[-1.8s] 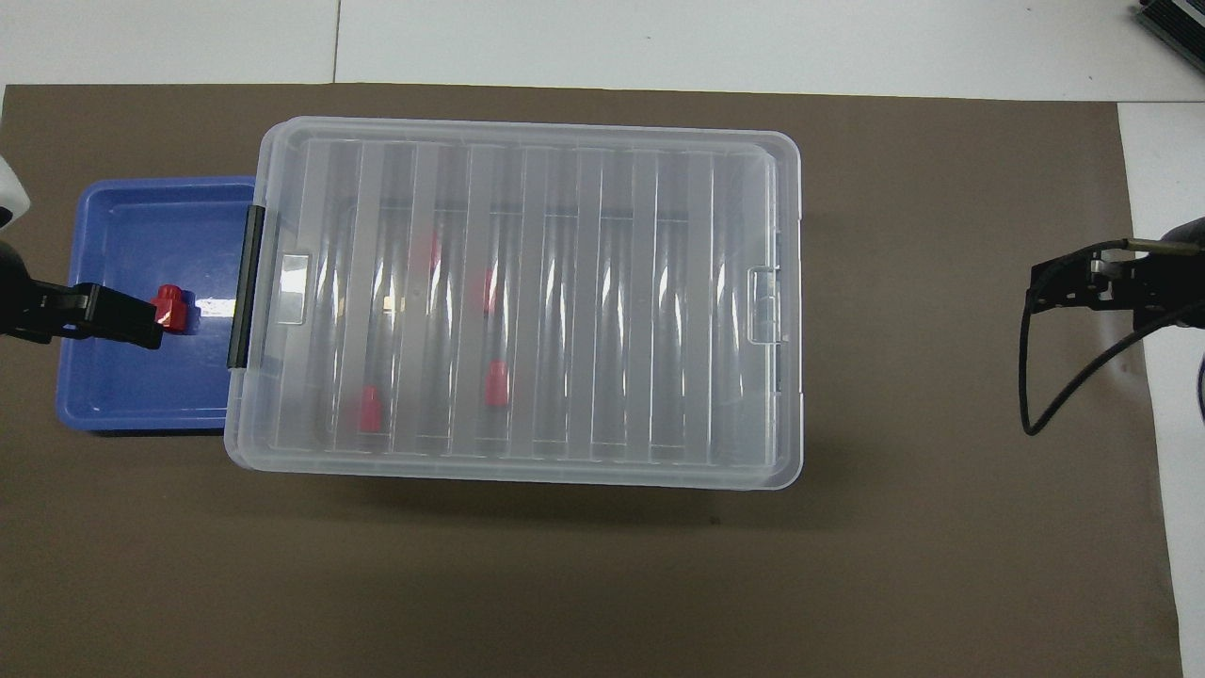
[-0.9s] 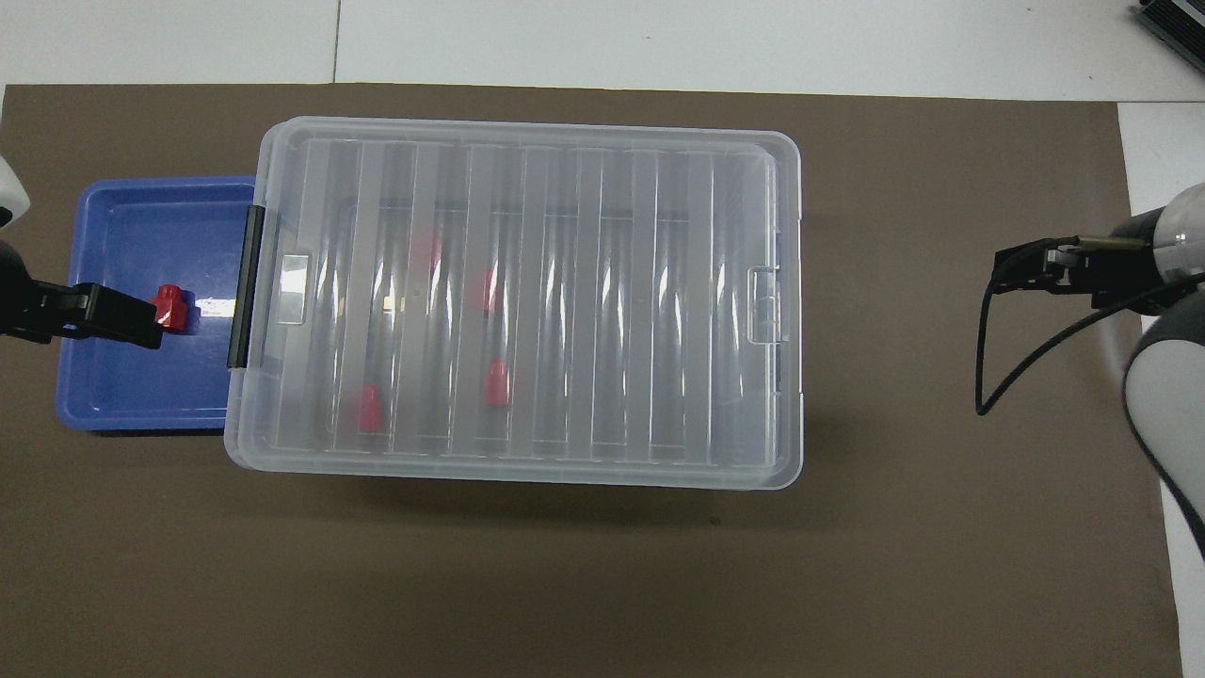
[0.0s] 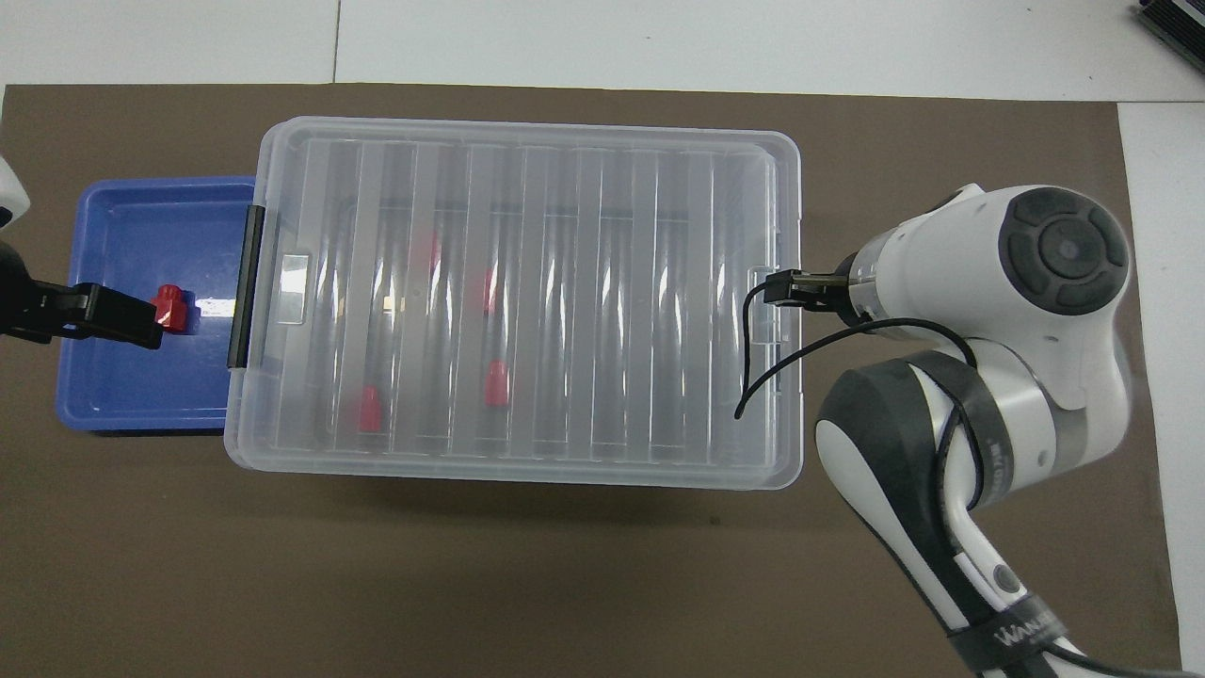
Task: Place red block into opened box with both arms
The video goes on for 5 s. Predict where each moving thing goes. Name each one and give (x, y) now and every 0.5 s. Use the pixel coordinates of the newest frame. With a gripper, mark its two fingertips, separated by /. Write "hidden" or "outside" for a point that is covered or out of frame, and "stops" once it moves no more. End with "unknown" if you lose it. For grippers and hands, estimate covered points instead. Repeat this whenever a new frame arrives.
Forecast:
clear plastic lid: (523, 301) (536, 301) (556, 302) (612, 303) (661, 303) (716, 305) (736, 307) stops
red block: (168, 311) (168, 311) (168, 311) (168, 311) (168, 311) (168, 311) (168, 311) (168, 311) (168, 311) (168, 311) (137, 296)
robot's left gripper: (150, 334)/(46, 330) (150, 334)/(46, 330) (150, 334)/(46, 330) (145, 318)/(41, 314) (146, 264)/(55, 269) (183, 281)/(109, 283) (192, 291)/(123, 287) (187, 295)/(119, 287) (187, 299)/(142, 294) (184, 298)/(145, 293) (174, 295)/(149, 292)
robot's right gripper: (865, 306)/(787, 296) (853, 334)/(776, 326) (884, 339)/(806, 337) (937, 333)/(860, 340) (993, 326)/(917, 338) (1042, 323)/(967, 341) (1062, 319)/(987, 340) (1084, 301)/(1002, 315) (1099, 285)/(1001, 275) (1148, 295)/(1041, 281) (1164, 298)/(1057, 282)

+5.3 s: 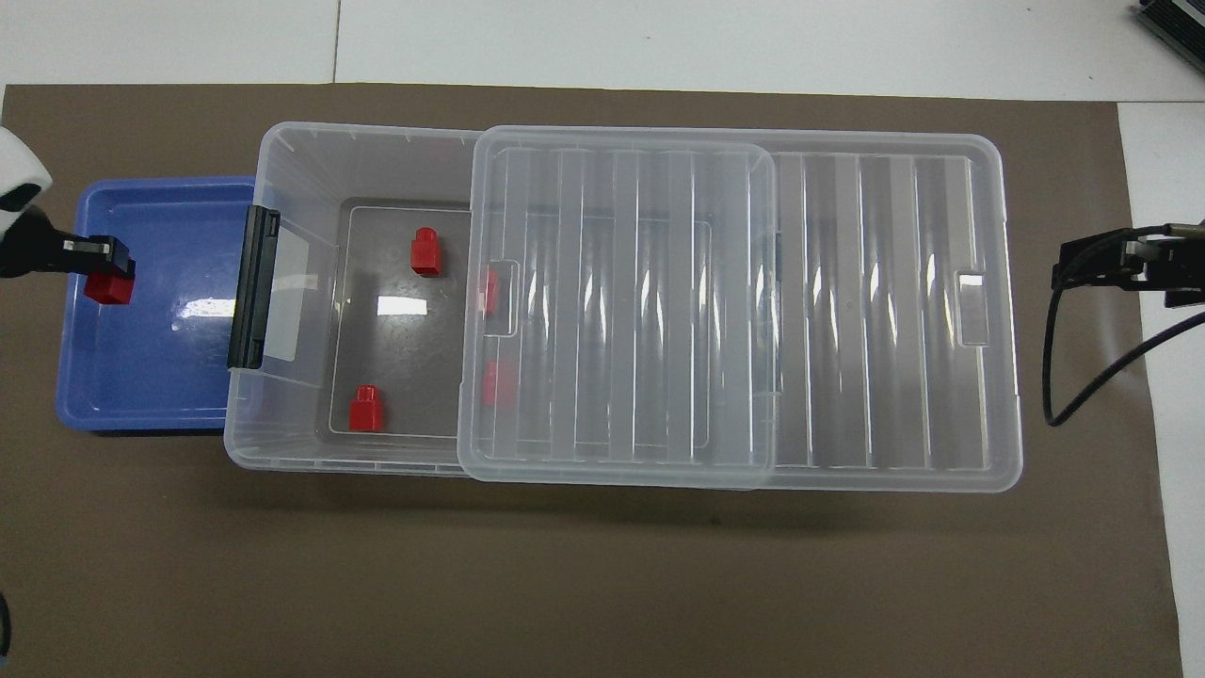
clear plastic lid: (740, 307) (739, 307) (737, 307) (735, 307) (733, 307) (732, 307) (732, 307) (732, 307) (732, 307) (725, 307) (630, 307)
red block: (109, 283) (235, 267) (379, 278) (389, 311) (406, 338) stops
robot's left gripper: (123, 266)/(95, 266) (279, 235)/(250, 249) (392, 256)/(366, 267) (405, 305)/(381, 311) (413, 320)/(388, 325) (399, 303)/(347, 316) (251, 287)/(176, 299) (51, 294)/outside (60, 289)/outside (61, 293)/outside (120, 297)/(16, 274)
robot's right gripper: (1166, 299)/(1060, 282) (1165, 299)/(1059, 283) (1165, 299)/(1059, 283) (1165, 299)/(1059, 283) (1165, 299)/(1059, 283) (1166, 300)/(1062, 284) (1110, 290)/(1093, 287) (1089, 289)/(1089, 289) (1061, 302)/(1061, 302) (994, 311)/(993, 311) (899, 321)/(898, 321)

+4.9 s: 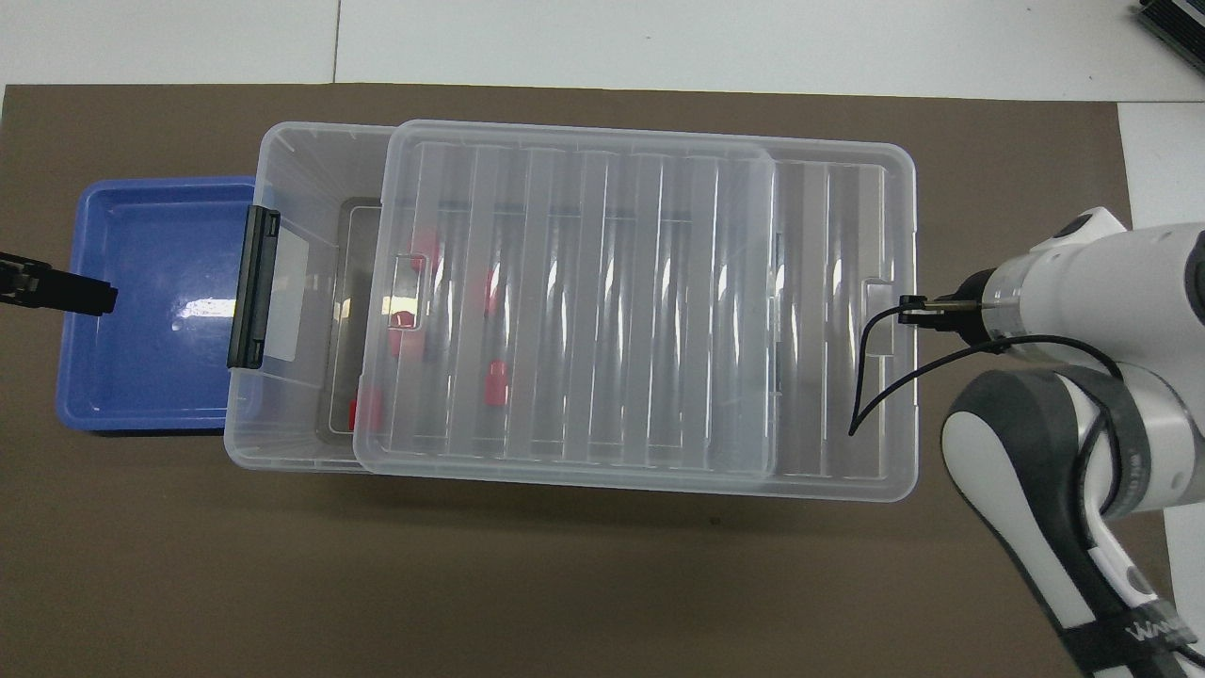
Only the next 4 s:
clear plastic lid: (644, 307) (584, 305) (534, 303) (520, 303) stops
robot's left gripper: (106, 296)/(1, 274) (135, 300)/(32, 276) (131, 299)/(27, 276) (122, 300)/(17, 278) stops
robot's right gripper: (919, 319)/(919, 319) (842, 333)/(842, 333) (811, 341)/(810, 341) (802, 342)/(802, 342) (899, 343)/(882, 340) (1070, 347)/(985, 320) (1150, 321)/(1047, 290) (1143, 323)/(1039, 293) (1144, 327)/(1040, 301)

